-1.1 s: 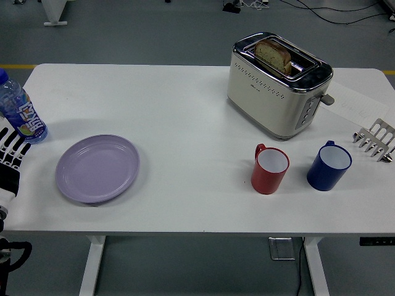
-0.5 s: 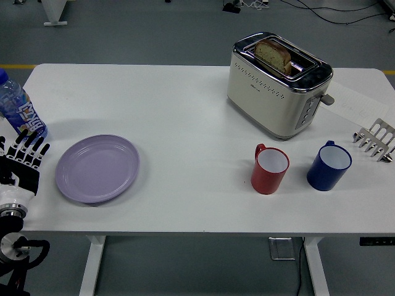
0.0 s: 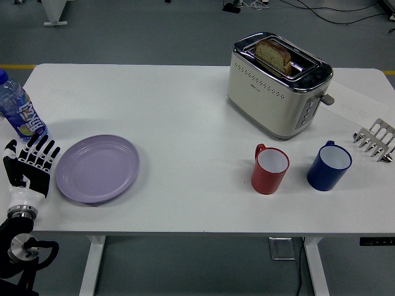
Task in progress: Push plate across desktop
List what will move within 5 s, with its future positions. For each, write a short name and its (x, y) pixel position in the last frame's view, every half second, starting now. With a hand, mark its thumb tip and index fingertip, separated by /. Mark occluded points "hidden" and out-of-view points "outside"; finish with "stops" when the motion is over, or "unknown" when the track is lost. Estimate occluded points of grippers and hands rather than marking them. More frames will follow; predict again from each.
purple plate: (98, 168) (98, 168) (102, 170) (110, 171) (119, 171) (128, 170) (142, 173) (152, 175) (164, 181) (177, 186) (183, 190)
black and white robot hand: (14, 141)/(37, 134) (20, 142)/(43, 135) (28, 142)/(51, 135) (38, 140)/(61, 134) (49, 137)/(72, 132) (62, 133)/(85, 129) (78, 132)/(101, 129) (90, 132)/(113, 130) (105, 133)/(128, 133) (120, 135)/(143, 136) (128, 137)/(150, 138)

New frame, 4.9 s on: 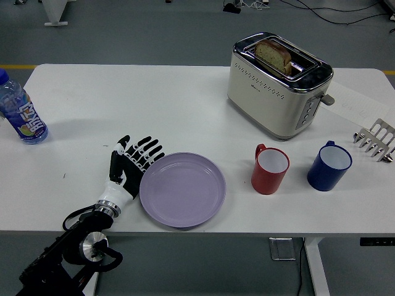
black and white robot hand: (128, 137)/(150, 138) (129, 135)/(151, 136) (95, 116)/(118, 114) (60, 106)/(83, 102) (0, 120)/(23, 115) (0, 130)/(0, 123) stops

